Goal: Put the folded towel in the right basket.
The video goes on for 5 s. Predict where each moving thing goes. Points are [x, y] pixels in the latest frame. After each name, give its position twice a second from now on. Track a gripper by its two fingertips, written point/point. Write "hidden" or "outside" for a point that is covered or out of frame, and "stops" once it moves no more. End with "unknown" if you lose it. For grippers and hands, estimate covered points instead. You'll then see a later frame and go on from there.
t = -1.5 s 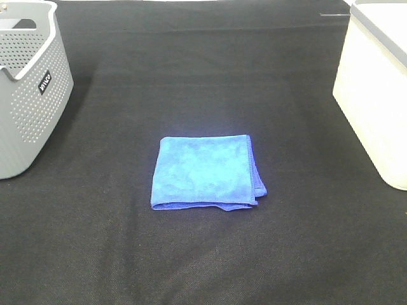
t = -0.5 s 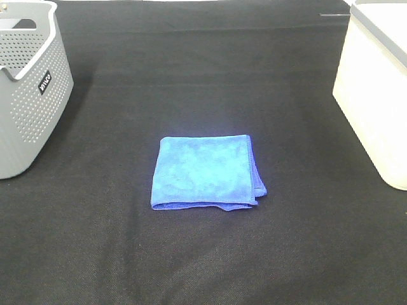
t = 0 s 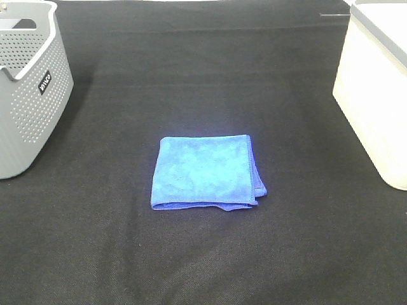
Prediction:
black robot gripper: outside outside outside outside outside outside [374, 82]/[406, 100] [301, 115]/[353, 133] [271, 144]/[323, 161] [265, 156]/[313, 173] [244, 158]/[289, 174]

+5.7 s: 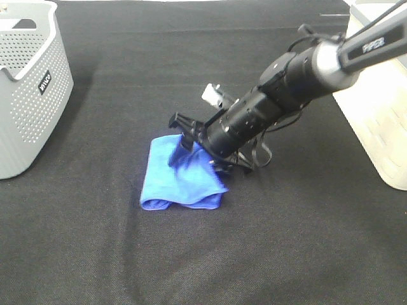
folded blue towel: [182, 173] [200, 115] [224, 56] [306, 3] [401, 10] hidden hidden hidden hidden hidden hidden
black robot gripper: [170, 165]/[205, 179] [191, 103]/[211, 113] [209, 50]/[216, 56] outside outside outside outside outside outside outside outside

